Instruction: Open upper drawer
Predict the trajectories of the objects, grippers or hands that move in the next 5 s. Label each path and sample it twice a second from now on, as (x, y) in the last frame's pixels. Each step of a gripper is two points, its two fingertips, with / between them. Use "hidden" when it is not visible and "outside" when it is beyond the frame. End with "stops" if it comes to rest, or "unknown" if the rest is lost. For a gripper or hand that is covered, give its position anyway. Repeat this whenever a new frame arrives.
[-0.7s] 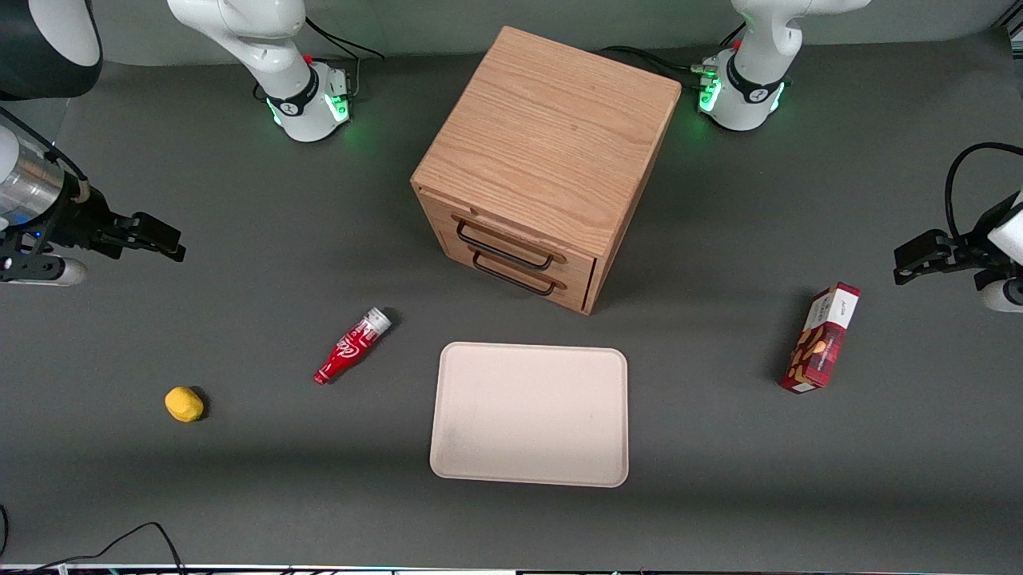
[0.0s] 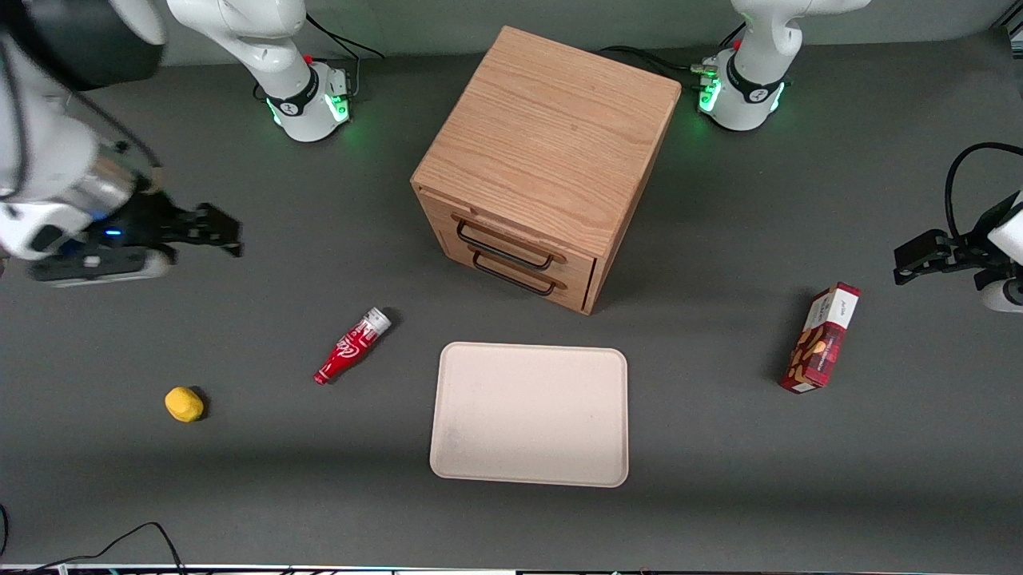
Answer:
wooden upper drawer with black handle: (540, 177) (540, 177) (540, 177) (540, 177) (540, 177) (527, 202) (505, 240) (483, 272) (464, 295) (458, 303) (457, 303)
gripper: (185, 259)/(245, 251) (406, 249)/(450, 209) (453, 276)/(484, 229) (476, 292)/(503, 248) (476, 292)/(504, 248) (453, 319)/(482, 276) (409, 361)/(440, 318) (382, 391)/(417, 349) (348, 412)/(385, 371) (332, 429)/(372, 387) (225, 440)/(280, 398)

